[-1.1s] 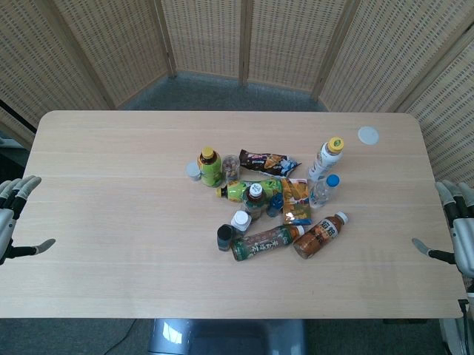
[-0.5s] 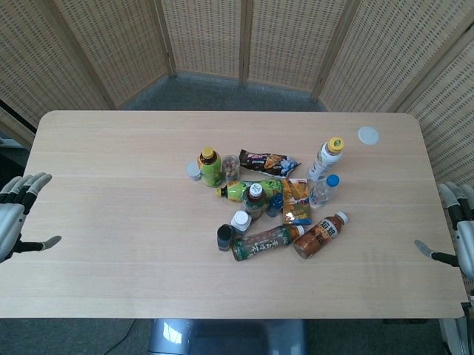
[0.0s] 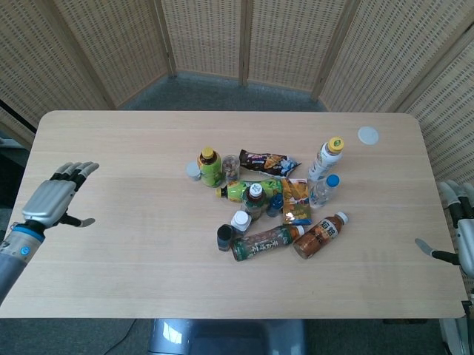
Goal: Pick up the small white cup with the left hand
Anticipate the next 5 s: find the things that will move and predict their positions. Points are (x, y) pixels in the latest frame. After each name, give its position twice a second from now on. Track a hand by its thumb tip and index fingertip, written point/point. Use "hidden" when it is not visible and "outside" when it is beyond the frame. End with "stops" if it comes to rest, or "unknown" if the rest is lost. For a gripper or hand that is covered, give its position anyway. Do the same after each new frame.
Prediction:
small white cup: (193, 171) (193, 171) (193, 171) (193, 171) (194, 172) (190, 181) (186, 190) (185, 191) (184, 194) (180, 183) (185, 132)
left robot hand: (94, 220)/(98, 165) (138, 209)/(150, 162) (169, 202)/(180, 160) (190, 198)/(195, 159) (193, 200)/(198, 162) (184, 204)/(198, 167) (171, 208)/(187, 169) (177, 207)/(190, 175) (183, 205)/(192, 187) (182, 195)/(187, 175) (187, 146)/(191, 119)
right robot hand: (416, 240)/(440, 183) (438, 244)/(465, 187) outside outside outside outside outside outside outside outside outside

